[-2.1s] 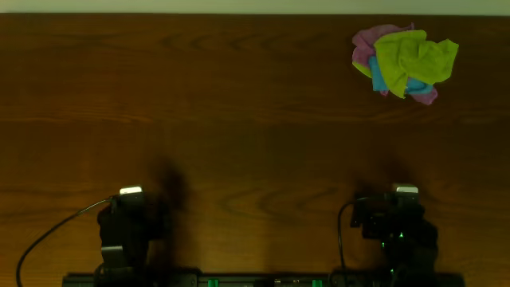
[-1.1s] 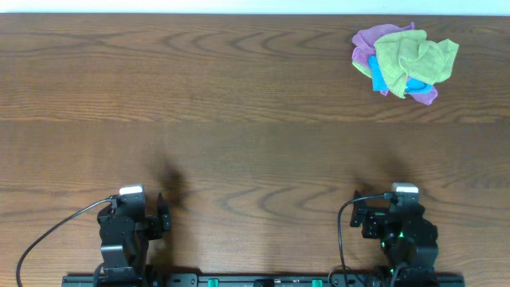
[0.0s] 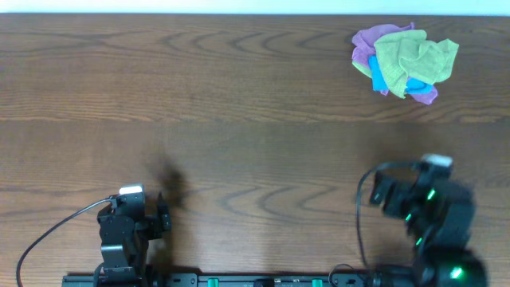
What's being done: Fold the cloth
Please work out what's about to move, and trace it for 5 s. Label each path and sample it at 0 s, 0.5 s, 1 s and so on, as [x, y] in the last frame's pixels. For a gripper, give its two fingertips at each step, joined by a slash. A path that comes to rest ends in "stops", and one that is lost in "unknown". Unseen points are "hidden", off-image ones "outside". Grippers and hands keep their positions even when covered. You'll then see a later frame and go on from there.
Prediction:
light green cloth: [407, 60] [407, 60] [407, 60] [407, 61] [405, 62] [389, 68] [325, 93] [251, 111] [230, 113] [251, 122] [271, 131]
robot's left gripper: [120, 197]/[158, 195] [120, 197]/[158, 194] [120, 197]/[158, 194] [120, 197]/[158, 194] [120, 197]/[158, 194] [120, 197]/[158, 194] [120, 197]/[158, 194] [120, 197]/[158, 194] [120, 197]/[158, 194] [121, 196]/[160, 195] [135, 188]/[172, 189]
robot's right gripper: [378, 171]/[421, 180] [399, 85]/[443, 96] [395, 61]/[434, 68] [386, 64]/[419, 69] [397, 68]/[397, 68] [389, 62]/[389, 62] [322, 97]/[322, 97] [239, 131]/[239, 131] [262, 124]/[276, 117] [294, 120]/[331, 111] [288, 147]/[319, 147]

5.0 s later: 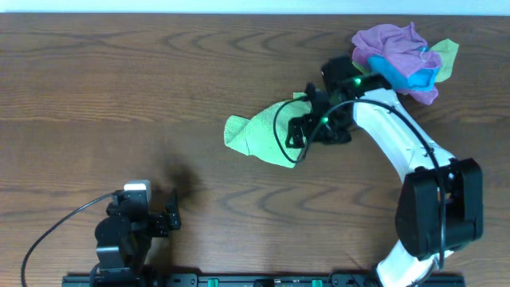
light green cloth: [271, 131] [271, 131] [272, 130] [281, 131] [303, 140] [309, 144] [310, 145] [304, 137] [290, 111] [277, 77] [262, 46]
robot's left gripper: [135, 188]/[172, 190] [152, 152]/[184, 149] [174, 161]/[196, 141] [182, 163]/[201, 139] [229, 163]/[249, 141] [253, 155]/[269, 131] [256, 146]/[267, 128] [256, 133]/[256, 133] [239, 80]/[239, 80] [222, 54]/[222, 54] [215, 34]/[216, 33]
robot's right gripper: [287, 146]/[319, 144] [280, 158]/[305, 159] [280, 151]/[287, 151] [296, 137]/[296, 137] [312, 137]/[312, 137] [314, 137]/[314, 137] [314, 140]/[314, 140] [314, 141]/[314, 141] [307, 101]/[307, 101] [297, 63]/[297, 63] [296, 46]/[296, 46]

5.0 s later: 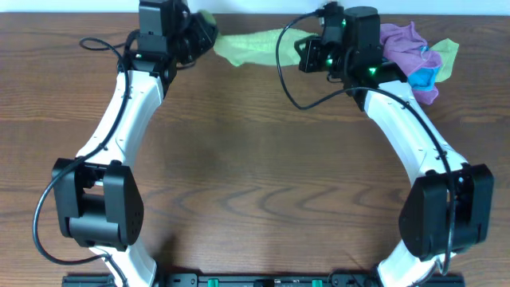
light green cloth: [262, 46] [264, 86] [261, 116] [260, 132] [253, 138] [247, 145] [245, 147] [246, 148] [250, 152] [255, 158] [256, 159]
robot's left gripper: [215, 34]/[216, 33] [219, 90]/[220, 89] [216, 129]/[216, 128] [213, 166]/[214, 166] [205, 171]/[212, 169] [192, 170]/[199, 168] [191, 157]/[199, 154] [192, 157]/[199, 154] [193, 154]/[200, 151] [194, 154]/[202, 150] [193, 193]/[199, 188]
robot's right gripper: [296, 46]/[296, 46] [298, 89]/[298, 89] [301, 124]/[301, 124] [304, 157]/[312, 157] [300, 156]/[327, 155] [288, 160]/[310, 161] [278, 160]/[292, 162] [288, 161]/[289, 161] [301, 177]/[301, 177] [311, 202]/[324, 204] [311, 200]/[325, 202]

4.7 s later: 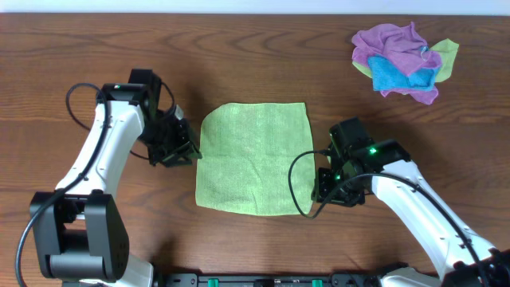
light green cloth: [256, 159] [256, 159] [256, 159] [256, 159] [257, 159] [257, 161] [257, 166] [261, 156] [263, 144] [261, 133] [260, 131]
robot's left gripper: [193, 161]/[200, 157] [192, 206]/[207, 192] [192, 199]/[212, 178] [209, 185]/[220, 176] [214, 183]/[215, 182] [216, 183]/[216, 182] [218, 195]/[218, 195] [216, 164]/[216, 163] [211, 133]/[211, 132] [211, 113]/[211, 113] [211, 116]/[211, 115]
robot's right gripper: [312, 196]/[325, 198] [306, 207]/[325, 209] [304, 203]/[324, 207] [305, 200]/[325, 205] [305, 196]/[326, 202] [304, 189]/[305, 189] [306, 188]/[306, 188] [311, 169]/[311, 169] [311, 148]/[311, 148] [313, 131]/[313, 131] [311, 119]/[311, 119]

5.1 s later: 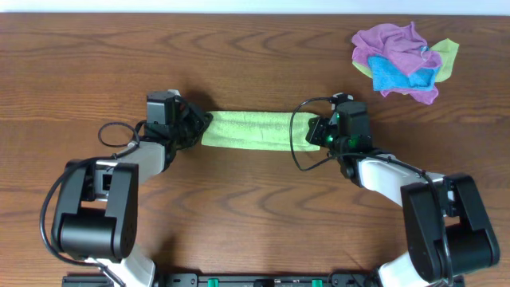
light green cloth: [260, 131] [261, 129] [261, 129] [261, 129] [258, 130] [257, 130] [257, 130] [254, 128] [246, 126] [239, 124] [234, 124]
robot's left gripper: [211, 118]/[212, 117] [200, 116]/[212, 99] [207, 105]/[211, 99] [226, 114]/[227, 113] [217, 126]/[218, 126] [216, 128]/[217, 128] [216, 128]/[217, 128] [218, 129]/[219, 129] [219, 123]/[219, 123] [219, 123]/[219, 123] [209, 113]/[209, 113]
robot's right gripper: [310, 120]/[312, 121] [309, 118]/[321, 122] [314, 128]/[331, 133] [311, 132]/[329, 143] [309, 134]/[327, 146] [301, 132]/[318, 144] [299, 128]/[302, 131] [294, 120]/[294, 120] [277, 111]/[277, 111] [259, 107]/[259, 107] [243, 107]/[243, 107]

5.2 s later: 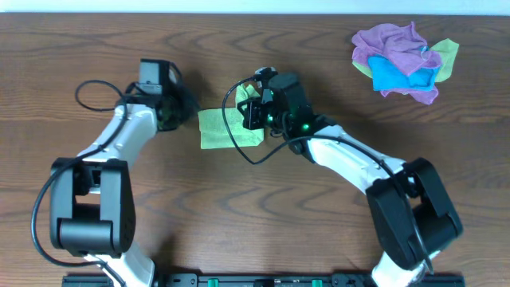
robot's left gripper: [194, 108]/[195, 107] [178, 104]/[179, 104] [175, 104]/[176, 104] [173, 98]/[173, 97] [157, 108]/[170, 98] [159, 123]/[182, 102] [184, 131]/[208, 112] [194, 149]/[213, 127] [205, 149]/[222, 127] [214, 140]/[226, 126] [222, 126]/[223, 125]
robot's right gripper: [238, 107]/[238, 107] [218, 110]/[218, 110] [213, 118]/[215, 117] [201, 127]/[212, 124] [208, 123]/[236, 118] [261, 117]/[293, 107] [318, 159]/[353, 150] [328, 191]/[362, 184] stops

